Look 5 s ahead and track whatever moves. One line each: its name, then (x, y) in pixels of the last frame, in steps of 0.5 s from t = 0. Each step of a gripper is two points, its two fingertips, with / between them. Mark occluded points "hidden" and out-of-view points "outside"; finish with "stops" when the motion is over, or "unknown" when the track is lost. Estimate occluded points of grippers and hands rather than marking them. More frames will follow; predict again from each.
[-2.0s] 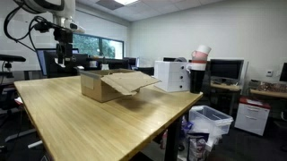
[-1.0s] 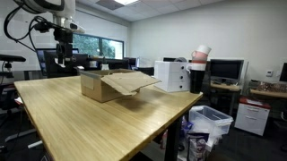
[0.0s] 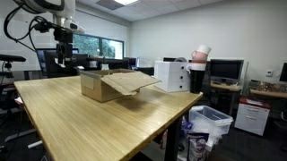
gripper: (67, 66)/(61, 64) (67, 66)/(61, 64) (67, 66)/(61, 64) (67, 66)/(61, 64) (67, 66)/(61, 64) (69, 66)/(64, 65) (75, 63)/(70, 63) (83, 63)/(79, 63) (86, 64)/(84, 64) (88, 66)/(88, 66) (90, 70)/(90, 70)

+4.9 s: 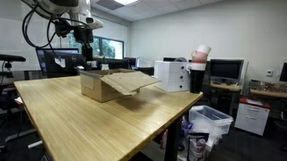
cardboard box: (114, 85) (114, 84) (113, 84) (112, 84) (110, 82) (109, 79) (104, 71) (100, 64) (98, 64) (96, 66) (95, 67)
gripper: (90, 70)/(90, 70) (89, 71)/(89, 71) (89, 71)/(89, 71) (88, 72)/(88, 72) (87, 71)/(87, 71) (86, 72)/(86, 72) (84, 73)/(84, 73) (79, 78)/(79, 78) (78, 82)/(78, 82) (77, 83)/(77, 83) (76, 85)/(76, 85)

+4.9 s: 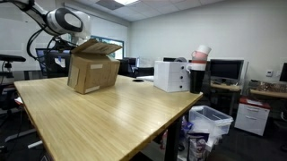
cardboard box: (95, 67) (95, 66) (95, 65) (96, 64) (95, 63) (95, 62) (94, 61) (92, 62) stops
orange block: hidden hidden hidden hidden hidden hidden hidden hidden hidden (63, 85) (55, 89)
gripper: (76, 85)/(75, 85) (76, 85)/(76, 85) (79, 85)/(79, 85) (81, 86)/(81, 86) (81, 85)/(81, 85) (84, 84)/(84, 84) (84, 81)/(84, 81) (80, 80)/(80, 80) (78, 78)/(78, 78) (76, 78)/(76, 78) (72, 72)/(72, 72)

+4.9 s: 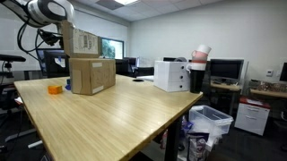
cardboard box: (90, 62) (89, 63) (89, 63) (89, 62) (90, 62) (90, 62) (90, 62) (90, 67) (89, 76) stops
gripper: (73, 74)/(73, 74) (69, 62)/(69, 62) (65, 42)/(66, 42) (63, 28)/(66, 26) (65, 28)/(68, 26) (69, 27)/(73, 25) (74, 23)/(79, 22) (77, 19)/(83, 17) (73, 32)/(77, 30) (69, 50)/(70, 49) (75, 59)/(75, 59)

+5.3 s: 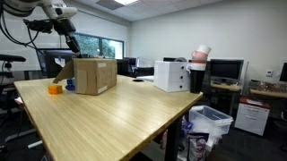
cardboard box: (92, 76) (93, 76) (95, 76) (97, 76) (100, 77) (102, 77) (102, 76) (102, 76) (102, 76) (99, 76) (103, 76)
gripper: (82, 60)/(82, 60) (85, 61)/(85, 61) (85, 63)/(85, 63) (83, 67)/(83, 67) (87, 70)/(87, 70) (91, 72)/(91, 72) (94, 61)/(94, 61) (100, 53)/(100, 52) (100, 57)/(100, 57) (95, 59)/(95, 59) (86, 62)/(86, 62)

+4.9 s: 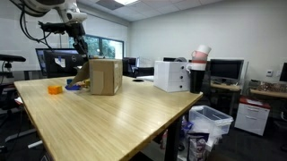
gripper: (87, 62)/(87, 62) (85, 63)/(85, 63) (89, 61)/(91, 61) (88, 58)/(93, 57) (72, 59)/(84, 56) (59, 66)/(70, 60) (61, 64)/(68, 59) (70, 62)/(76, 59) (88, 59)/(91, 57) (105, 60)/(107, 60) (101, 60)/(102, 60)

